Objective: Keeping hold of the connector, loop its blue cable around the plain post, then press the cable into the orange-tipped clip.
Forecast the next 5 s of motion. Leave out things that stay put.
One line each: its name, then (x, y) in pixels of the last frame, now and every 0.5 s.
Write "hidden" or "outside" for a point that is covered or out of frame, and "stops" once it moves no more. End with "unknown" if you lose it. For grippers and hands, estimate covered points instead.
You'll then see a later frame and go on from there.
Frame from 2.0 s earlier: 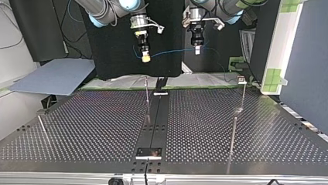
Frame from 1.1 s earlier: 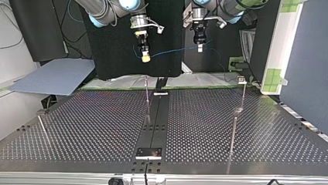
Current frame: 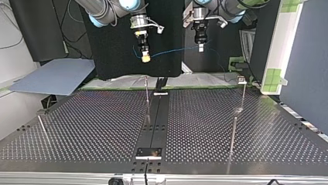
blue cable with connector: (184, 49) (184, 52) (184, 60) (186, 73) (192, 87) (203, 101) (213, 115) (215, 128) (219, 131) (216, 129) (213, 128)
robot's left gripper: (201, 51) (205, 53) (207, 61) (218, 73) (237, 89) (260, 110) (275, 130) (275, 149) (282, 150) (262, 144) (254, 140)
robot's right gripper: (147, 59) (144, 62) (146, 71) (144, 85) (139, 98) (144, 105) (148, 113) (149, 120) (152, 119) (153, 119) (154, 112)

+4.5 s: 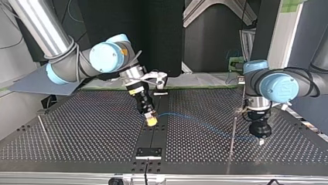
blue cable with connector: (216, 129) (213, 128) (210, 127) (208, 124) (206, 121) (205, 119) (203, 116) (201, 113) (199, 110) stops
robot's left gripper: (262, 144) (254, 140) (243, 134) (244, 131) (243, 133) (241, 131) (243, 131) stops
robot's right gripper: (153, 119) (154, 112) (155, 102) (157, 90) (159, 81) (157, 75) (149, 70) (143, 63) (140, 52) (136, 51) (135, 54)

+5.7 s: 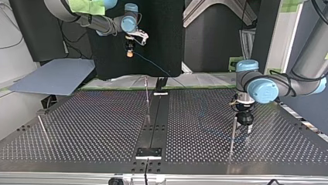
blue cable with connector: (199, 109) (200, 106) (203, 106) (205, 104) (205, 103) (206, 103) (207, 103) stops
robot's left gripper: (245, 129) (245, 129) (246, 129) (246, 129) (246, 129) (244, 125) (245, 121) (248, 124) (251, 122) (251, 114) (251, 101)
robot's right gripper: (131, 53) (127, 57) (127, 68) (124, 71) (127, 67) stops

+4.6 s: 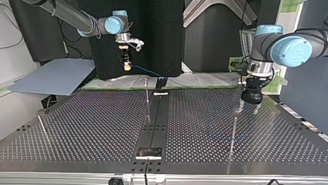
robot's left gripper: (250, 110) (255, 103) (270, 112) (256, 118) (241, 120) (245, 126) (240, 108) (240, 108) (246, 104) (258, 102) (258, 103)

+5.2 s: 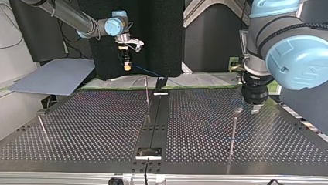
robot's left gripper: (254, 105) (228, 114) (204, 117) (204, 122) (206, 128) (201, 126) (204, 126) (206, 127) (202, 125) (202, 117) (208, 113)

